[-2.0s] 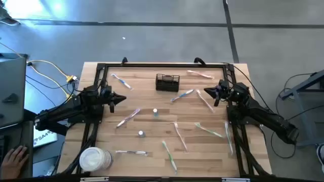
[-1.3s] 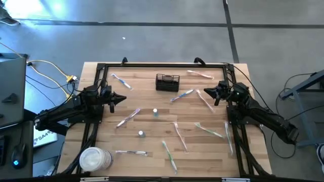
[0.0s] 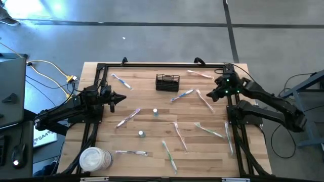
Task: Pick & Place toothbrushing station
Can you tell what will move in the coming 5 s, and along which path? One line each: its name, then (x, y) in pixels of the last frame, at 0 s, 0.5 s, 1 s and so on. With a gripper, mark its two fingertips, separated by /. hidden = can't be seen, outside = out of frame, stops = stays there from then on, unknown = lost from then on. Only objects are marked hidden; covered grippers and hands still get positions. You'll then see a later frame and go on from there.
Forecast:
pink wrapped toothbrush: (205, 101) (205, 101) (205, 101) (205, 101) (207, 99) (211, 97) (197, 80) (182, 74) (176, 72) stops
robot's right gripper: (206, 96)/(207, 95) (200, 98)/(204, 94) (199, 98)/(203, 95) (199, 99)/(203, 96) (201, 97)/(202, 97) (207, 94)/(207, 93) (190, 70)/(190, 70) (174, 69)/(175, 69) (174, 64)/(174, 64) (171, 67)/(171, 67) (171, 68)/(171, 68)

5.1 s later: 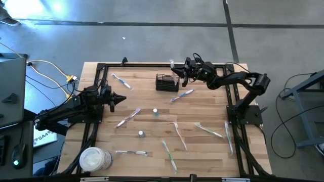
pink wrapped toothbrush: (174, 73) (177, 74) (174, 78) stops
robot's left gripper: (127, 99)/(127, 99) (127, 99)/(127, 99) (127, 100)/(127, 100) (127, 100)/(127, 100) (127, 100)/(127, 100) (127, 100)/(127, 100) (127, 100)/(127, 100) (129, 96)/(129, 96) (125, 85)/(125, 86) (138, 78)/(137, 83) (150, 87)/(145, 96)
robot's right gripper: (171, 69)/(171, 69) (174, 69)/(174, 69) (171, 74)/(171, 74) (171, 76)/(171, 76) (171, 78)/(171, 77) (171, 77)/(171, 75) (171, 77)/(172, 72) (179, 74)/(180, 68) (190, 78)/(191, 72) (192, 86)/(192, 79) (195, 97)/(194, 89)

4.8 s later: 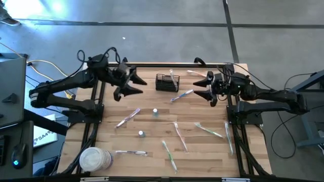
robot's left gripper: (148, 84)/(144, 92) (152, 93)/(148, 102) (147, 101)/(144, 110) (153, 107)/(150, 115) (154, 109)/(152, 116) (157, 110)/(154, 117) (155, 103)/(154, 110) (156, 107)/(154, 114) stops
robot's right gripper: (193, 92)/(193, 85) (197, 99)/(195, 92) (197, 100)/(195, 93) (197, 101)/(194, 94) (196, 103)/(194, 96) stops

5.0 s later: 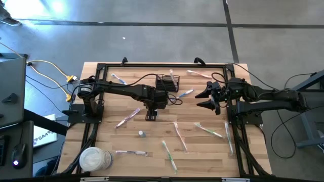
small mouthwash bottle with white cap: (155, 113) (155, 113) (155, 113) (156, 113) (156, 112) hidden hidden hidden (164, 83) (167, 81) (169, 81)
robot's left gripper: (156, 106)/(155, 113) (156, 106)/(155, 113) (156, 107)/(155, 114) (156, 108)/(155, 115) (156, 110)/(156, 113) (153, 110)/(153, 113) (158, 97)/(157, 101) (158, 80)/(158, 83) (164, 78)/(164, 81) stops

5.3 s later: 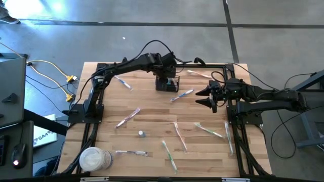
robot's left gripper: (167, 78)/(167, 80) (165, 80)/(165, 83) (166, 81)/(166, 84) (166, 81)/(166, 84) (166, 82)/(166, 84) (166, 81)/(166, 85) (167, 80)/(167, 83) (167, 79)/(167, 82) (166, 74)/(166, 78) (162, 75)/(162, 78) (159, 80)/(160, 84)
robot's right gripper: (195, 101)/(195, 95) (195, 101)/(195, 94) (195, 100)/(196, 93) (195, 100)/(196, 93) (195, 99)/(196, 93) (195, 99)/(196, 93) (195, 99)/(196, 93) (195, 98)/(196, 92) (195, 98)/(196, 92) (195, 98)/(196, 92) (198, 111)/(197, 105)

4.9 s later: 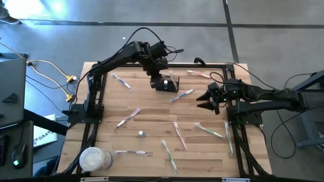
green wrapped toothbrush: (209, 131) (209, 131) (209, 131) (209, 131) (209, 131) (209, 131) (209, 131) (209, 128) (208, 125) (206, 120) (198, 105)
robot's left gripper: (160, 79)/(161, 82) (158, 90)/(159, 94) (158, 104)/(158, 109) (158, 105)/(158, 110) (158, 106)/(159, 111) (158, 106)/(158, 111) (159, 107)/(160, 112) (156, 111)/(156, 115) (155, 110)/(156, 115) (153, 103)/(153, 108) (160, 94)/(160, 99)
robot's right gripper: (197, 107)/(196, 101) (204, 122)/(204, 117) (205, 129)/(205, 125) (206, 128)/(209, 123) (205, 130)/(209, 123) (199, 130)/(203, 123) (200, 126)/(204, 121) (203, 123)/(203, 122) (202, 122)/(202, 122) (199, 114)/(199, 114) (192, 100)/(192, 100)

